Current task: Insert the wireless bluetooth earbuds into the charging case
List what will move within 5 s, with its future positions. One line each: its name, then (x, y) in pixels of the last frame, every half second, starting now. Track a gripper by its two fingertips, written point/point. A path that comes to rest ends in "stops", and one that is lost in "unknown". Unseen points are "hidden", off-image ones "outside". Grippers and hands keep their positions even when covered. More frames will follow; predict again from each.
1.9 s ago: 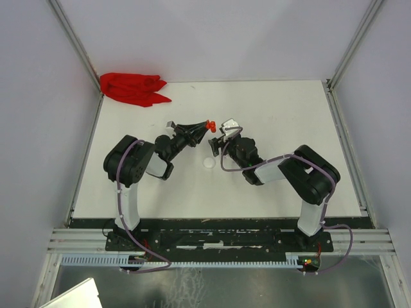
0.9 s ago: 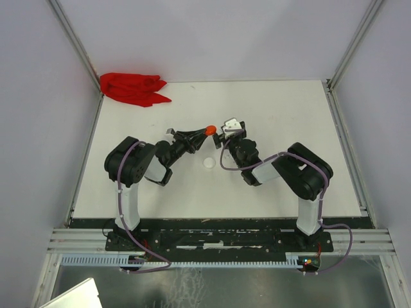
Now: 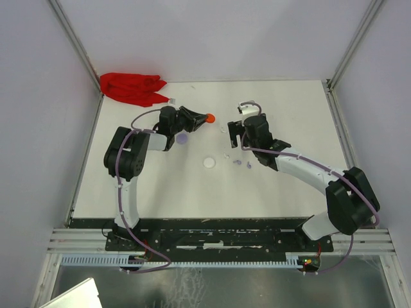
orange charging case: (210, 118) (208, 120) (206, 122) (204, 124) (204, 124) (204, 124) (204, 124) (204, 124) (204, 124) hidden hidden
white charging case: (209, 163) (209, 163) (209, 163) (209, 163) (209, 163) (208, 162) (207, 161) (204, 158) stops
robot's left gripper: (206, 119)/(207, 117) (203, 125)/(204, 123) (196, 125)/(202, 118) (180, 116)/(187, 106) (175, 133)/(182, 123) (174, 134)/(180, 125) (173, 134)/(179, 124) (172, 135)/(178, 125) (172, 135)/(178, 123) (173, 134)/(179, 122) (170, 133)/(175, 122)
robot's right gripper: (233, 135)/(254, 129) (236, 138)/(257, 133) (231, 145)/(250, 139) (211, 155)/(227, 147) (204, 167)/(219, 156) (212, 167)/(227, 155) (212, 164)/(227, 152) (212, 155)/(227, 144) (208, 155)/(223, 144) (200, 163)/(213, 150) (198, 163)/(209, 152)

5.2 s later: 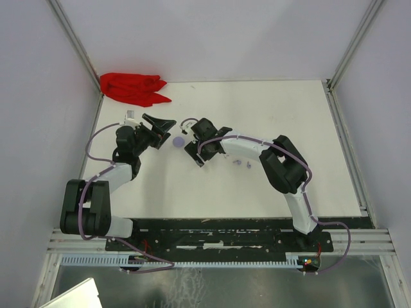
white charging case: (203, 157) (203, 157) hidden hidden (209, 143) (208, 143) (208, 143) (208, 143) (208, 143) hidden (210, 141)
robot's left gripper: (169, 133)/(174, 122) (169, 134)/(174, 123) (169, 135)/(174, 123) (191, 142)/(196, 134) (200, 146)/(205, 140) (204, 144)/(207, 139) (206, 143)/(208, 140) (206, 143)/(208, 140) (207, 142)/(208, 141) (208, 142)/(209, 140) (210, 138)/(210, 137)
robot's right gripper: (198, 163)/(209, 152) (199, 162)/(207, 154) (204, 160)/(212, 153) (209, 146)/(217, 139) (207, 149)/(213, 141) (206, 150)/(212, 142) (206, 150)/(212, 142) (206, 150)/(212, 142) (206, 150)/(212, 142) (207, 143)/(221, 129) (215, 140)/(232, 129)

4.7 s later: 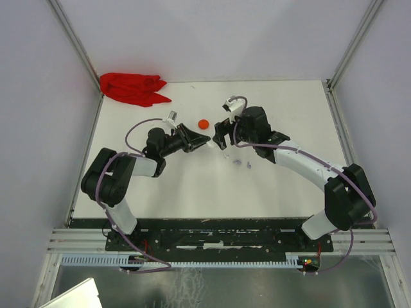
white charging case: (210, 142) (211, 140) (212, 137) (210, 141) (210, 141) (211, 140) (211, 136) (199, 130) (194, 130) stops
robot's left gripper: (209, 140)/(210, 138) (209, 137)/(209, 135) (210, 135)/(210, 133) (208, 139)/(209, 137) (208, 139)/(209, 137) (209, 136)/(210, 134) (209, 133)/(209, 131) (195, 128)/(195, 126) (191, 129)/(191, 126) stops
robot's right gripper: (213, 139)/(229, 127) (215, 143)/(232, 133) (218, 146)/(235, 137) (219, 141)/(237, 132) (217, 143)/(234, 134) (215, 143)/(232, 135) (215, 141)/(232, 133) (221, 143)/(238, 135) (218, 133)/(230, 128) (220, 134)/(229, 130) (219, 130)/(227, 126)

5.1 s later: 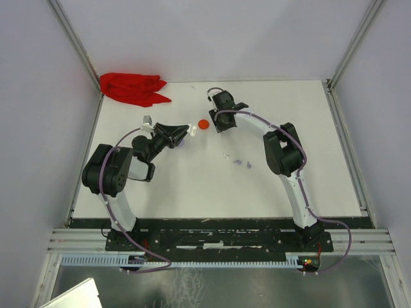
white charging case: (192, 130) (192, 130) (192, 130) (192, 130) (192, 130) (194, 131) (199, 132) (205, 131) (212, 130) stops
white earbud: hidden hidden (223, 130) (223, 130) (223, 130) hidden hidden hidden (216, 123) stops
robot's left gripper: (188, 128)/(188, 126) (188, 128)/(188, 126) (188, 128)/(188, 126) (188, 128)/(188, 126) (188, 128)/(188, 126) (188, 128)/(188, 126) (197, 131)/(197, 129) (207, 129)/(206, 127) (210, 128)/(209, 126) (213, 127)/(212, 124) (213, 127)/(211, 124)
robot's right gripper: (220, 129)/(227, 126) (221, 129)/(228, 126) (224, 127)/(231, 125) (223, 128)/(229, 126) (225, 128)/(228, 127) (227, 128)/(227, 128) (224, 110)/(224, 110) (218, 120)/(218, 120) stops

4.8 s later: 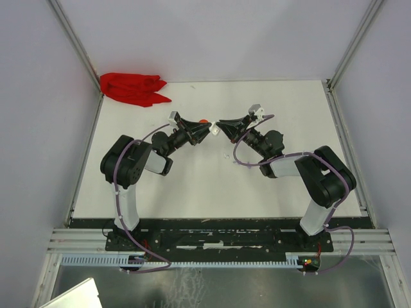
robot's right gripper: (218, 122)/(218, 122) (218, 123)/(218, 123) (218, 123)/(218, 123) (218, 123)/(218, 123) (218, 121)/(218, 121) (219, 120)/(220, 118) (220, 119)/(223, 116) (232, 105)/(242, 102) (227, 138)/(241, 134) (222, 138)/(236, 133) (222, 136)/(237, 131)

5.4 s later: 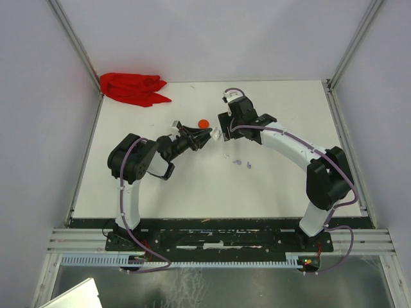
white charging case: (216, 133) (210, 131) (205, 132) (203, 132) (202, 132) (201, 132) (199, 132) (198, 132) stops
white earbud: (227, 156) (227, 156) hidden hidden hidden hidden hidden (225, 144) stops
robot's left gripper: (213, 132)/(212, 129) (205, 127)/(204, 124) (202, 131)/(201, 128) (200, 130)/(199, 128) (200, 131)/(199, 128) (198, 130)/(197, 127) (197, 131)/(196, 128) (196, 131)/(195, 129) stops
robot's right gripper: (225, 135)/(239, 130) (227, 149)/(240, 144) (226, 160)/(239, 154) (228, 158)/(240, 153) (230, 151)/(242, 145) (229, 142)/(241, 138) (229, 140)/(241, 136) (222, 138)/(233, 135) (221, 142)/(230, 141) stops

